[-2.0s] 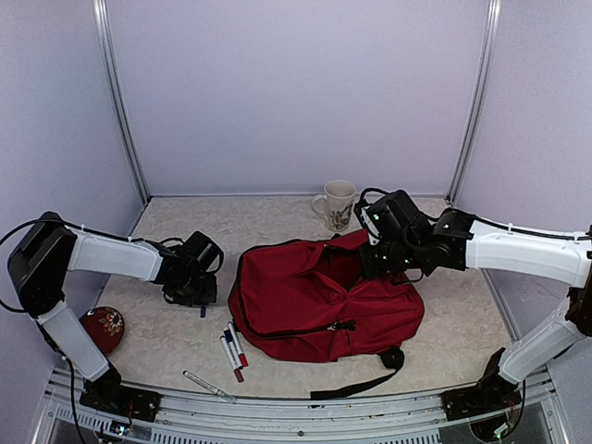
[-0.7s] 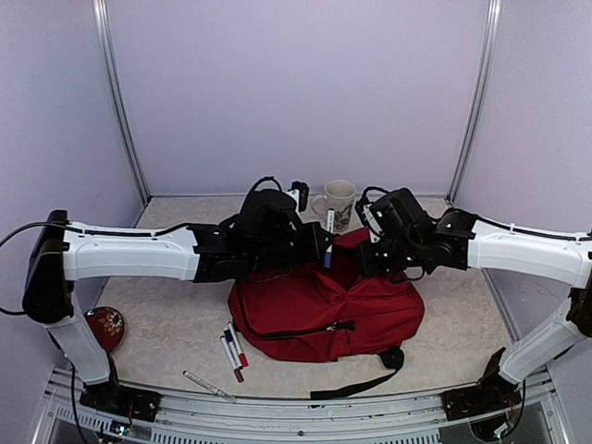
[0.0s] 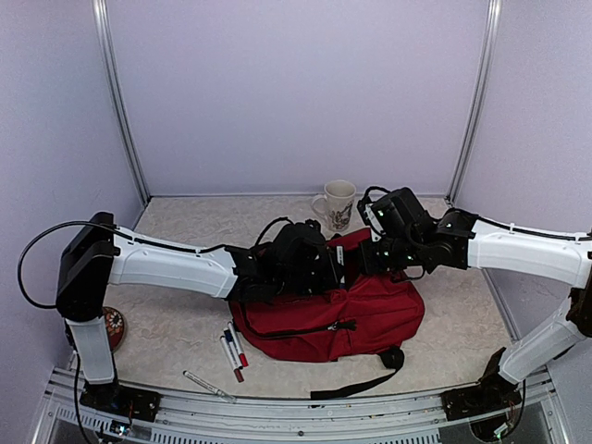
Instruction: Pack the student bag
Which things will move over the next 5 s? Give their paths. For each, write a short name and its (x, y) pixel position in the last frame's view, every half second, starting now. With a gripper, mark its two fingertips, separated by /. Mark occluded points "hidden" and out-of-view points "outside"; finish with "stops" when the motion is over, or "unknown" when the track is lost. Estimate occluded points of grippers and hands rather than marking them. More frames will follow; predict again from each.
white marker with purple-blue cap: (340, 267) (343, 268) (343, 271) (338, 276) stops
white pen with clear cap: (209, 387) (209, 387) (209, 387) (209, 387) (209, 387) (209, 387) (214, 381) (203, 352) (199, 346) (195, 342) (194, 313)
robot's left gripper: (340, 273)/(342, 272) (338, 285)/(351, 281) (278, 258)/(320, 254) (210, 372)/(246, 388) (184, 384)/(224, 389) (184, 385)/(219, 380) (201, 372)/(214, 369) (200, 338)/(203, 337) (184, 330)/(202, 326) (192, 338)/(196, 338) (192, 311)/(194, 311)

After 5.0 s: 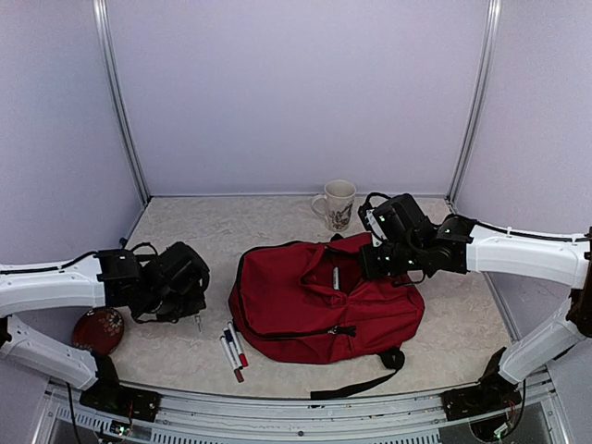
white pen with clear cap: (194, 309) (300, 264) (341, 269) (345, 276) (350, 276) stops
white marker with maroon cap: (231, 359) (231, 359) (231, 359) (231, 359) (231, 359) (231, 359) (231, 359) (231, 359) (225, 359) (199, 357) (201, 355)
robot's left gripper: (195, 302)/(197, 301) (304, 240)/(306, 239) (346, 275)/(348, 274) (345, 283)/(347, 282) (335, 288)/(362, 282) (285, 243)/(329, 237) (202, 334)/(227, 332) (215, 353)/(233, 352) (222, 358)/(233, 357) (195, 354)/(200, 354) (194, 343)/(196, 343)

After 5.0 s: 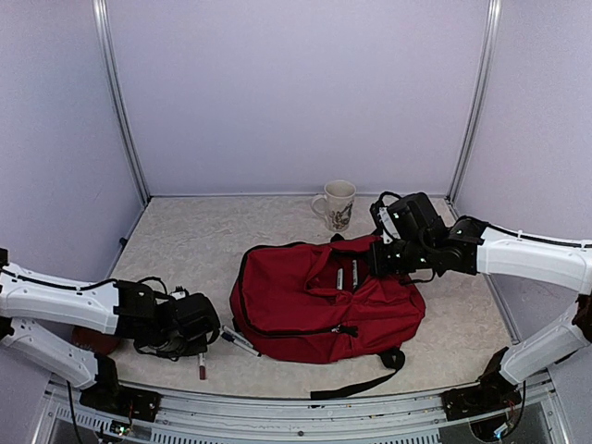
white marker with maroon cap: (201, 355) (214, 355) (214, 355) (213, 355) (206, 346) (243, 292) (328, 255) (353, 265) hidden (338, 277) (348, 274)
robot's left gripper: (194, 343)/(196, 343) (204, 307)/(215, 304) (202, 352)/(224, 349) (212, 355)/(218, 355) (205, 349)/(208, 348) (226, 295)/(229, 295) (332, 248)/(335, 247) (352, 275)/(355, 275) (335, 280)/(367, 280) (243, 232)/(280, 217) (205, 323)/(226, 317)

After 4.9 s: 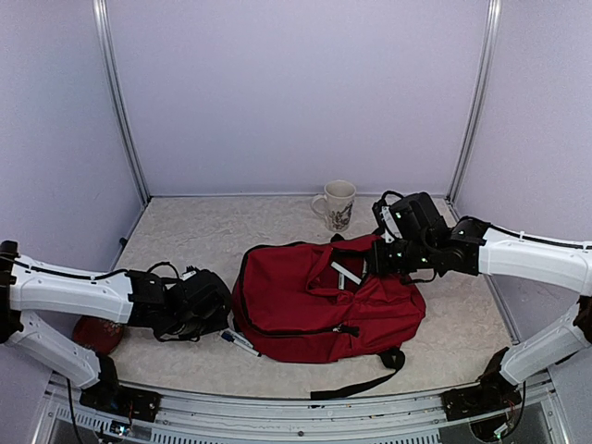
thin white pen with navy cap: (240, 344) (243, 346) (219, 352) (203, 348) (202, 349) (202, 350) (229, 307) (259, 298) (290, 294) (320, 290) (340, 287)
robot's left gripper: (205, 321)/(225, 315) (221, 340)/(244, 336) (208, 339)/(216, 337) (190, 335)/(207, 333) (194, 341)/(210, 339) (202, 333)/(204, 333) (227, 284)/(230, 283) (330, 231)/(333, 230) (352, 256)/(355, 256) (321, 259)/(360, 262) (205, 305)/(242, 298)

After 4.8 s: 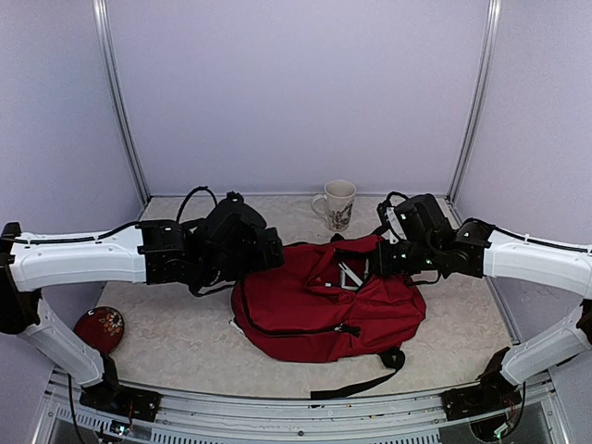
white marker with bright red cap: (246, 336) (245, 341) (244, 346) (244, 347) (245, 347) (245, 347) (244, 347) (244, 351) (243, 355) (241, 364) hidden
robot's left gripper: (239, 254)/(281, 245) (217, 327)/(237, 319) (192, 320)/(211, 306) (200, 348)/(224, 339) (217, 339)/(242, 332) (213, 339)/(227, 336) (203, 323)/(226, 323) (208, 335)/(235, 342) (231, 336)/(250, 341) (226, 364)/(244, 371) (255, 366)/(267, 374)

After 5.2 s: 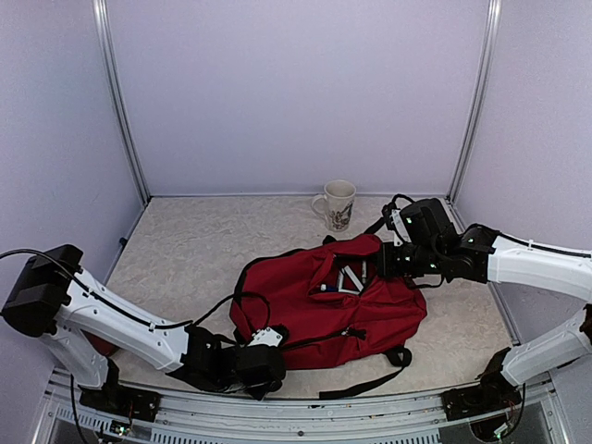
white marker with bright red cap: hidden hidden hidden (229, 364) (239, 365) (233, 365) (222, 364) (209, 364) stops
robot's left gripper: (262, 371)/(270, 377) (257, 385)/(259, 386) (224, 378)/(227, 379) (195, 342)/(197, 342) (222, 324)/(231, 325) (217, 361)/(249, 369) (221, 363)/(239, 368) (208, 362)/(209, 362) (190, 343)/(199, 342) (190, 360)/(212, 363) (213, 361)/(217, 362)

